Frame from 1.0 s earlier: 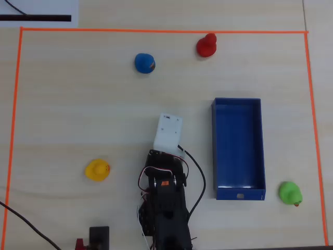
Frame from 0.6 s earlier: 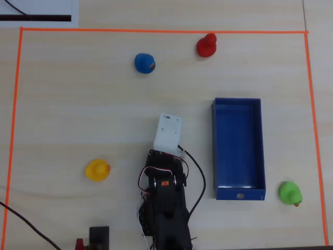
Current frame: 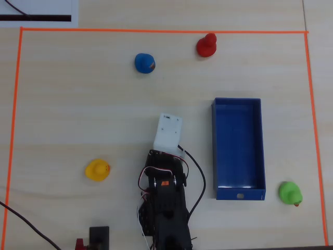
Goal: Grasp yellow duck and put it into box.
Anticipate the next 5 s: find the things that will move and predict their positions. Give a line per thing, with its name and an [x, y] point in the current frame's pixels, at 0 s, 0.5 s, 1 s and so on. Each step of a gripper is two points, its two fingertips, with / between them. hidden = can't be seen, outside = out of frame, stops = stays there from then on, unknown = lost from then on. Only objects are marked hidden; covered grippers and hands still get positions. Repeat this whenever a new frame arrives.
yellow rubber duck: [97, 170] [97, 170] [97, 170] [97, 170] [97, 170] [97, 170] [97, 170] hidden [97, 170] [97, 170] [106, 159]
gripper: [161, 153]/[161, 153] [161, 153]/[161, 153] [162, 153]/[162, 153] [162, 153]/[162, 153] [164, 151]/[148, 146] [160, 149]/[134, 140] [139, 155]/[111, 152] [114, 167]/[85, 169] [118, 167]/[91, 168] [119, 169]/[93, 170] [119, 171]/[93, 170]

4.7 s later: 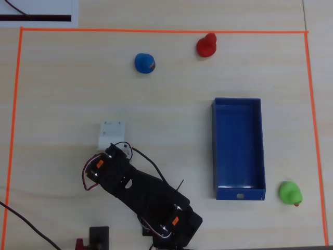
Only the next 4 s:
yellow rubber duck: [97, 170] [114, 149] [131, 129] [148, 108] [201, 113] [243, 118] [240, 123] stops
gripper: [119, 170]/[92, 170] [118, 171]/[104, 170] [120, 171]/[117, 171] [154, 111]/[151, 110] [249, 105]/[246, 103] [247, 124]/[244, 122] [243, 127]/[229, 117] [226, 109]/[225, 108] [160, 138]/[160, 138]

